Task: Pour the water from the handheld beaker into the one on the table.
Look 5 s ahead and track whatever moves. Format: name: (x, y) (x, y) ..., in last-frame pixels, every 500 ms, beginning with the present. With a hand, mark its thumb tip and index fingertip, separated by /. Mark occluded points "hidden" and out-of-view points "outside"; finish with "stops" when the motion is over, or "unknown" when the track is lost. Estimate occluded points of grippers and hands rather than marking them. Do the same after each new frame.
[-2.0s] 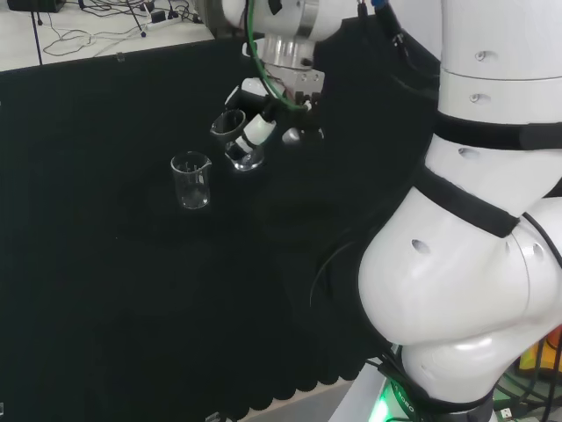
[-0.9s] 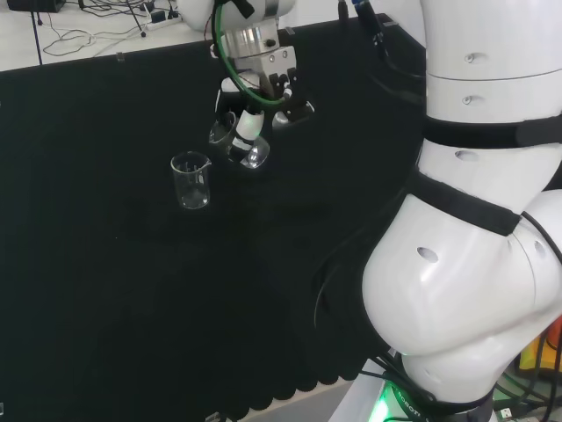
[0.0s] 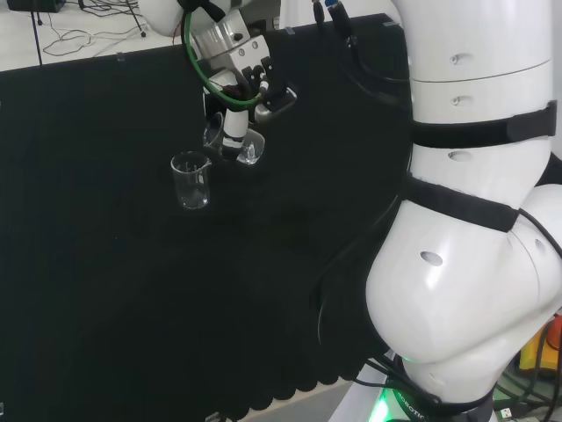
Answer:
clear glass beaker: (234, 141) (234, 140) (231, 141) (230, 142) (227, 143) (225, 142) (224, 140) stops
five-fingered robot hand: (229, 156)/(211, 122) (228, 155)/(210, 121) (227, 156)/(208, 124) (226, 156)/(206, 124) (223, 159)/(203, 126) (221, 158)/(201, 126) stops

